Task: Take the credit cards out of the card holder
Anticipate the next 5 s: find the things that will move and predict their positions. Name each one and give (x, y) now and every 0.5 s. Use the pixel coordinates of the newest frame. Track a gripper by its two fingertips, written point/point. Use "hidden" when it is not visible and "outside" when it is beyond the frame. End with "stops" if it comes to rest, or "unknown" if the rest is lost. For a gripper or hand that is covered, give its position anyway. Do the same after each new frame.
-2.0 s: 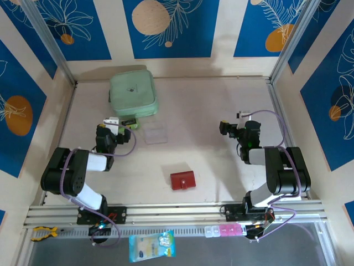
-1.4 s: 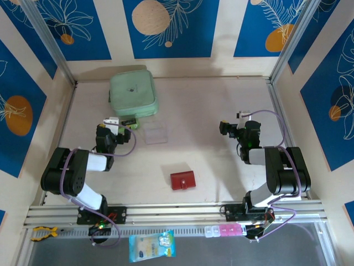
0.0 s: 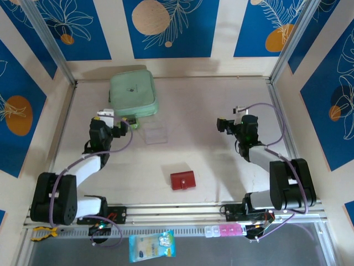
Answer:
clear acrylic card stand: (155, 133) (155, 133) (155, 133) (155, 133) (155, 133) (155, 133) (155, 133) (164, 129) (182, 125) (190, 125) (187, 127)
robot's left gripper: (102, 118)/(122, 119) (102, 116)/(123, 115) (108, 123)/(127, 120) (101, 123)/(121, 121) (99, 123)/(120, 122) stops
robot's right gripper: (222, 119)/(241, 118) (205, 118)/(223, 117) (181, 123)/(195, 122) (170, 129)/(178, 129) (166, 130)/(171, 130) (165, 132)/(169, 132) (166, 133)/(168, 132) (171, 131)/(172, 131) (199, 126)/(199, 126) (200, 127)/(201, 127) (196, 127)/(198, 127)

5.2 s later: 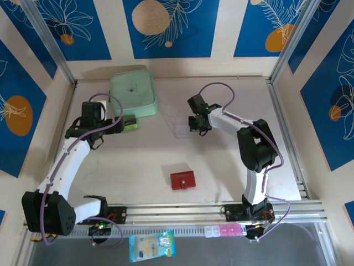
red card holder: (183, 180) (183, 180) (183, 180) (183, 180) (183, 180) (183, 180) (182, 179) (178, 177) (175, 176) (176, 176) (178, 175)
robot's left gripper: (98, 125)/(118, 123) (98, 125)/(119, 123) (112, 127)/(130, 124) (114, 128)/(132, 125) (117, 129)/(134, 126) (117, 128)/(134, 125) (114, 127)/(132, 124) stops
robot's right gripper: (196, 128)/(198, 127) (196, 129)/(199, 128) (186, 127)/(197, 128) (171, 159)/(191, 161) (174, 179)/(194, 182) (176, 188)/(196, 191) (174, 186)/(194, 187) (166, 171)/(185, 172) (165, 174)/(185, 172) (168, 177)/(188, 175) (171, 179)/(188, 176)

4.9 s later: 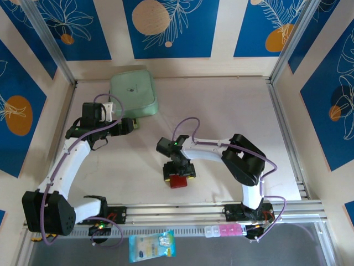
red card holder: (178, 176) (179, 170) (180, 161) stops
robot's left gripper: (112, 127)/(130, 124) (114, 130)/(132, 127) (133, 146)/(148, 141) (142, 151)/(156, 146) (145, 151)/(158, 146) (146, 152)/(158, 147) (159, 153)/(163, 152) (171, 155)/(171, 155) (171, 159)/(172, 159) (172, 160)/(172, 160) (176, 160)/(177, 160)
robot's right gripper: (171, 179)/(189, 177) (173, 174)/(188, 173) (174, 162)/(189, 161) (175, 166)/(189, 165) (175, 165)/(190, 164) (173, 163)/(190, 163) (179, 155)/(194, 156) (181, 158)/(189, 158) (179, 160)/(187, 159) (182, 160)/(187, 159) (183, 160)/(185, 160)

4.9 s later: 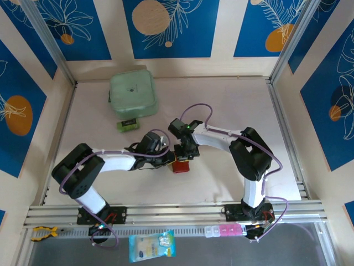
robot's left gripper: (175, 160)/(175, 160) (176, 161)/(176, 161) (175, 161)/(175, 161) (175, 161)/(175, 161) (176, 161)/(176, 160) (176, 160)/(177, 160) (176, 160)/(177, 160) (176, 160)/(177, 160) (170, 155)/(174, 153) (162, 149)/(166, 147) (159, 153)/(164, 151)
robot's right gripper: (183, 160)/(186, 160) (184, 160)/(184, 160) (185, 159)/(185, 159) (190, 158)/(193, 158) (192, 157)/(196, 157) (194, 156)/(196, 156) (190, 157)/(193, 157) (190, 161)/(192, 161) (194, 156)/(195, 156) (191, 154)/(192, 154) (180, 153)/(180, 153)

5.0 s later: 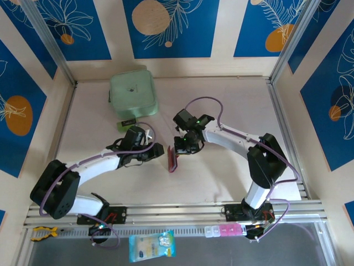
red card holder: (173, 159) (173, 160) (174, 160) (176, 160) (178, 161) (179, 161) stops
robot's left gripper: (159, 153)/(164, 151) (159, 152)/(163, 150) (164, 159)/(165, 159) (164, 162)/(164, 162) stops
robot's right gripper: (180, 153)/(180, 153) (179, 152)/(179, 152) (185, 154)/(185, 154) (193, 157)/(193, 157) (197, 160)/(200, 160) (203, 159)/(210, 159) (207, 161)/(216, 161) (207, 159)/(215, 158) (189, 154)/(198, 154) (189, 160)/(203, 159) (190, 161)/(205, 160)

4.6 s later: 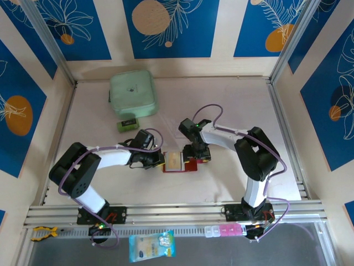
robot's right gripper: (190, 161)/(204, 160) (190, 162)/(205, 160) (190, 162)/(205, 160) (189, 157)/(203, 156) (180, 157)/(188, 158) (178, 159)/(183, 160) (178, 160)/(182, 161) (179, 161)/(181, 161) (179, 161)/(182, 161) (182, 161)/(185, 161) (179, 160)/(182, 160)

